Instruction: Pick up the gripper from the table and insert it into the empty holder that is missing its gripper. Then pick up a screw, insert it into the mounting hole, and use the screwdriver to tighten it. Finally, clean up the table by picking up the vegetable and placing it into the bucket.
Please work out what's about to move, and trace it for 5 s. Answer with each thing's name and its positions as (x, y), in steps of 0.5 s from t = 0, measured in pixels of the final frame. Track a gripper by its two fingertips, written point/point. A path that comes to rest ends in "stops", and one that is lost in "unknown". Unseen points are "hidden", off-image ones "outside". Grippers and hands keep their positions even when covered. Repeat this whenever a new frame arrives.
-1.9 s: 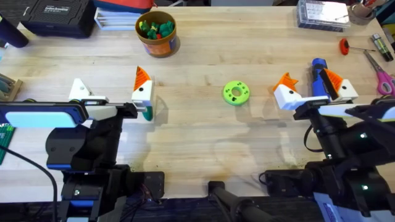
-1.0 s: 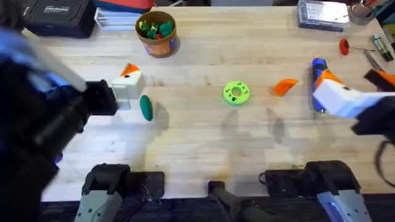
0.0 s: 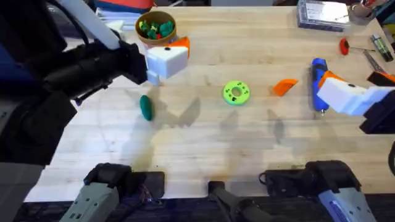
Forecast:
left gripper: (122, 22)/(188, 38) (126, 24)/(190, 43) (127, 54)/(187, 74) (132, 73)/(187, 91) (145, 80)/(194, 104) (154, 83)/(200, 113) stops
right gripper: (327, 71)/(370, 74) (327, 71)/(370, 74) (327, 71)/(370, 74) (327, 71)/(370, 74) (327, 71)/(370, 74) (327, 71)/(370, 74) (327, 71)/(370, 74) (320, 74)/(359, 75) (285, 88)/(304, 77) (275, 96)/(295, 80) (280, 92)/(287, 85)

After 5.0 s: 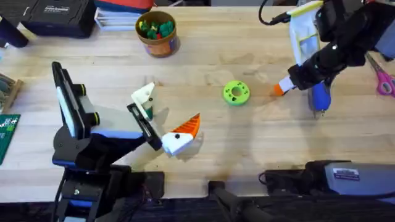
orange gripper finger: (285, 87) (312, 65) (280, 56) (223, 66) (187, 85) (177, 93) (172, 96) (171, 97) (168, 95) (159, 94) (157, 94)
left gripper: (154, 83)/(200, 113) (154, 83)/(200, 113) (154, 83)/(200, 113) (154, 83)/(200, 113) (154, 83)/(200, 113) (156, 84)/(201, 116) (158, 86)/(202, 120) (160, 87)/(203, 121) (158, 87)/(202, 120) (154, 84)/(199, 114) (152, 84)/(198, 112)
right gripper: (280, 92)/(287, 85) (309, 71)/(313, 64) (279, 62)/(280, 56) (223, 68)/(225, 68) (188, 83)/(192, 88) (179, 90)/(182, 96) (174, 93)/(178, 99) (172, 94)/(176, 100) (169, 92)/(173, 99) (159, 92)/(163, 99) (157, 92)/(161, 99)

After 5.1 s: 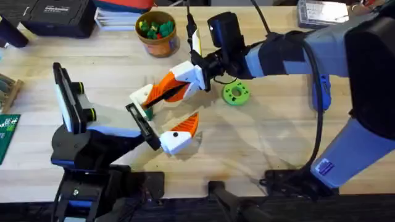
orange gripper finger: (157, 94) (158, 94) (158, 94) (159, 94) (161, 96) (164, 97) stops
left gripper: (152, 84)/(198, 112) (153, 84)/(199, 112) (154, 84)/(199, 113) (154, 84)/(199, 113) (166, 89)/(201, 117) (178, 93)/(202, 120) (183, 94)/(203, 121) stops
right gripper: (157, 92)/(161, 99) (155, 92)/(160, 100) (154, 91)/(159, 100) (152, 91)/(157, 101) (156, 79)/(163, 93) (160, 67)/(169, 86) (179, 45)/(190, 64) (211, 66)/(234, 72) (223, 97)/(248, 92) (222, 101)/(245, 96) (224, 102)/(243, 97)

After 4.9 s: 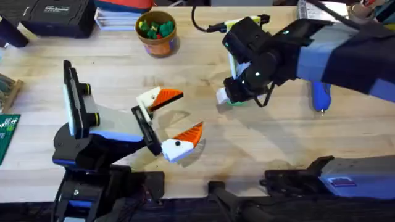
small black screw: hidden hidden hidden hidden (217, 73) (178, 83) (155, 91) (154, 95) stops
right gripper: (223, 102)/(244, 97) (229, 101)/(238, 98) (233, 100)/(238, 98) (232, 89)/(236, 88) (216, 72)/(219, 70) (177, 82)/(181, 81) (153, 89)/(157, 90) (152, 94)/(156, 94) stops

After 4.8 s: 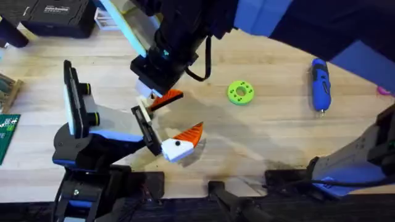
orange gripper finger: (165, 98) (165, 98) (165, 98) (165, 98) (165, 98) (165, 98) (165, 98) (165, 98) (165, 98) (168, 102) (171, 106)
small black screw: (152, 96) (152, 97) (152, 97) (152, 97) hidden hidden hidden hidden (152, 97) (155, 102) (158, 107)
left gripper: (183, 94)/(203, 121) (183, 94)/(203, 121) (183, 94)/(203, 121) (183, 94)/(203, 121) (183, 94)/(203, 121) (183, 94)/(203, 121) (183, 94)/(203, 121) (183, 94)/(203, 121) (183, 94)/(203, 121) (186, 98)/(200, 117) (188, 102)/(196, 112)
right gripper: (151, 95)/(154, 96) (150, 93)/(154, 94) (150, 92)/(154, 93) (151, 95)/(154, 96) (149, 96)/(153, 96) (149, 96)/(153, 97) (149, 97)/(154, 98) (150, 93)/(162, 95) (151, 88)/(173, 91) (179, 102)/(197, 92) (207, 116)/(222, 93)

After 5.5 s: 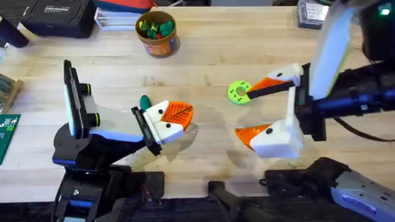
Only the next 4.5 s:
blue electric screwdriver: hidden hidden (320, 86) (320, 86) (320, 86) (320, 86) (341, 64) (330, 40) (286, 25) (221, 27)
right gripper: (235, 129)/(246, 94) (269, 106)/(291, 90) (304, 83)/(335, 85) (309, 77)/(339, 81) (308, 76)/(333, 78) (308, 75)/(329, 77) (332, 52)/(351, 56) (323, 25)/(343, 31) (283, 6)/(302, 12) (216, 0)/(235, 7)

